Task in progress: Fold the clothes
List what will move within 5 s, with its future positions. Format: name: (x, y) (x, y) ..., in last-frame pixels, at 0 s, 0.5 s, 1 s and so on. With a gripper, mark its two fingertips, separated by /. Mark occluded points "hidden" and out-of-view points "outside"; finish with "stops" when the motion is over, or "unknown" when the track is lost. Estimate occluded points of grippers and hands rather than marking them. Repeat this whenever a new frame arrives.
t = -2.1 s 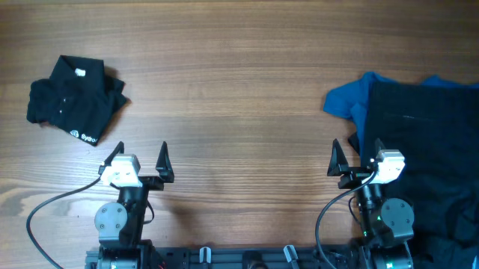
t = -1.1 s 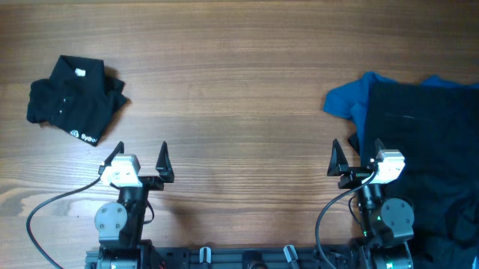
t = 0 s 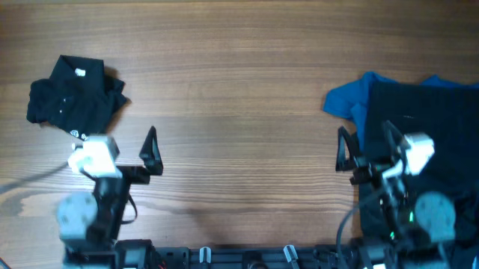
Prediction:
black shorts: (425, 169) (425, 169) (425, 169) (425, 169) (417, 155) (341, 144) (307, 146) (300, 146) (296, 144) stops
robot's left gripper: (106, 127)/(152, 128) (118, 102)/(160, 97) (125, 106)/(165, 102) (131, 107)/(163, 104) (139, 106)/(156, 104) (83, 105)/(120, 98) (172, 91)/(195, 94) (234, 98)/(251, 107) (244, 101)/(245, 101) (150, 78)/(155, 77) (238, 87)/(246, 91)
robot's right gripper: (342, 128)/(384, 122) (335, 76)/(374, 82) (371, 81)/(394, 96) (382, 100)/(386, 102) (411, 49)/(411, 49) (205, 115)/(225, 102) (310, 52)/(345, 54) (314, 65)/(349, 69) (314, 65)/(349, 69) (314, 70)/(348, 74) (312, 69)/(347, 74)

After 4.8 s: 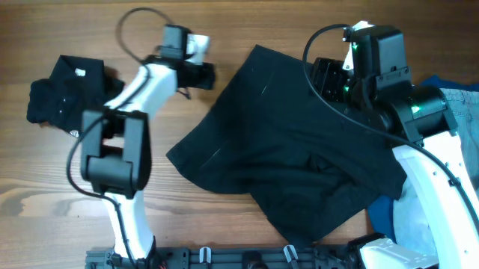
black shorts: (293, 143) (293, 143) (293, 143) (293, 143) (241, 129) (210, 121) (210, 121) (210, 121) (210, 121) (210, 121) (226, 112)
robot's left gripper: (200, 74)/(217, 77) (239, 87)/(251, 92) (235, 83)/(245, 86) (232, 79)/(247, 85) (207, 74)/(207, 74) (120, 57)/(140, 51) (124, 76)/(139, 72) (121, 83)/(144, 77) (121, 84)/(145, 77) (127, 82)/(152, 76) (126, 82)/(153, 75)
robot's right gripper: (311, 69)/(346, 74) (312, 70)/(347, 75) (312, 71)/(347, 76) (312, 71)/(347, 76) (312, 71)/(347, 76) (300, 88)/(329, 92) (334, 104)/(336, 104) (369, 86)/(380, 94) (300, 60)/(320, 63) (302, 44)/(307, 45) (319, 1)/(339, 12)

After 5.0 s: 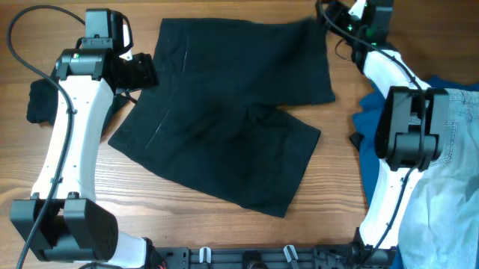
black shorts: (226, 112) (226, 112) (226, 112) (226, 112) (227, 112) (239, 106) (247, 102) stops
robot's left gripper: (126, 82)/(153, 75) (127, 92)/(154, 86) (136, 121)/(159, 117) (149, 139)/(163, 137) (149, 140)/(163, 137) (146, 140)/(166, 137) (157, 137)/(157, 137) (157, 143)/(158, 143) (136, 158)/(149, 151) (156, 155)/(156, 154) (157, 155)/(157, 155)
robot's right gripper: (319, 1)/(339, 12) (329, 76)/(346, 87) (315, 138)/(321, 140) (330, 125)/(344, 130) (314, 135)/(314, 135) (335, 105)/(356, 111) (322, 137)/(322, 137) (346, 131)/(353, 135) (339, 137)/(351, 143) (331, 153)/(347, 163) (319, 191)/(330, 201)

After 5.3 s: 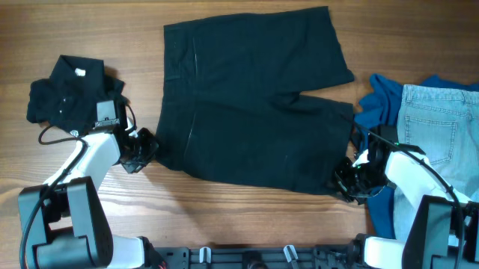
black shorts: (249, 101) (244, 108) (217, 131) (208, 138) (211, 125) (212, 120) (212, 120) (212, 120) (212, 120) (212, 97) (214, 85)
robot's left gripper: (157, 155)/(157, 155) (155, 162)/(155, 162) (110, 170)/(110, 170) (110, 172)/(110, 172) (111, 171)/(111, 171) (112, 168)/(112, 168) (112, 168)/(112, 168) (112, 167)/(112, 167) (113, 169)/(113, 169) (100, 153)/(100, 153) (102, 105)/(102, 105)
robot's right gripper: (323, 184)/(329, 191) (332, 185)/(332, 185) (348, 167)/(348, 167) (306, 164)/(307, 164) (295, 120)/(296, 120) (317, 124)/(321, 126) (298, 209)/(307, 212) (289, 195)/(304, 205) (301, 197)/(302, 197) (307, 113)/(307, 113) (296, 35)/(296, 35)

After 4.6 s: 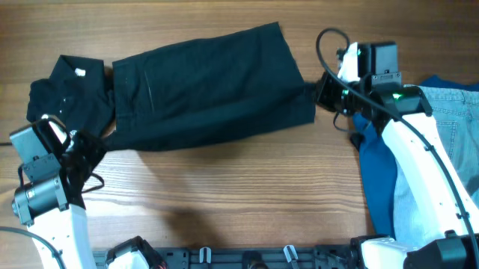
black shorts: (213, 91) (214, 84) (213, 83) (212, 83) (222, 99) (233, 106) (237, 108) (244, 104) (251, 99) (251, 99) (258, 106)
robot's left gripper: (95, 144)/(96, 144) (105, 98)/(105, 98) (102, 105)/(118, 90) (115, 148)/(134, 133) (118, 160)/(138, 147) (109, 142)/(132, 128) (110, 139)/(133, 126) (109, 134)/(131, 121) (135, 127)/(158, 119) (161, 122)/(161, 122) (161, 117)/(161, 117)
robot's right gripper: (307, 91)/(308, 91) (292, 30)/(292, 30) (285, 20)/(297, 35) (297, 76)/(317, 83) (305, 122)/(306, 122) (319, 78)/(341, 85) (305, 82)/(310, 84) (324, 53)/(324, 53) (311, 75)/(324, 80) (303, 101)/(306, 101) (325, 131)/(326, 132)

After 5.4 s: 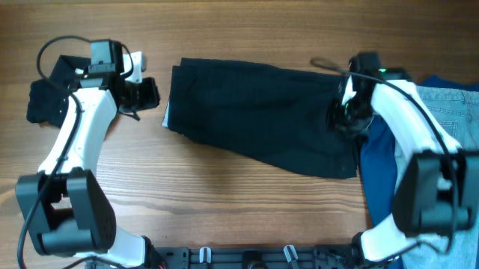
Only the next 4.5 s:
black shorts: (266, 115) (266, 115) (259, 117) (254, 121) (254, 123) (255, 123) (256, 123) (240, 131) (227, 138) (226, 143)
robot's left gripper: (153, 100)/(159, 98) (189, 123)/(189, 123) (175, 121)/(178, 121) (209, 92)/(209, 92) (206, 82)/(208, 82) (140, 91)/(161, 79) (153, 113)/(175, 105) (181, 108)/(181, 108) (134, 90)/(135, 90) (213, 109)/(213, 109)
robot's right gripper: (329, 127)/(336, 129) (317, 94)/(317, 94) (329, 83)/(331, 84) (276, 136)/(277, 136) (285, 161)/(285, 161) (288, 153)/(293, 152) (287, 131)/(290, 131) (288, 135)/(289, 135) (298, 130)/(299, 130) (309, 123)/(312, 124)

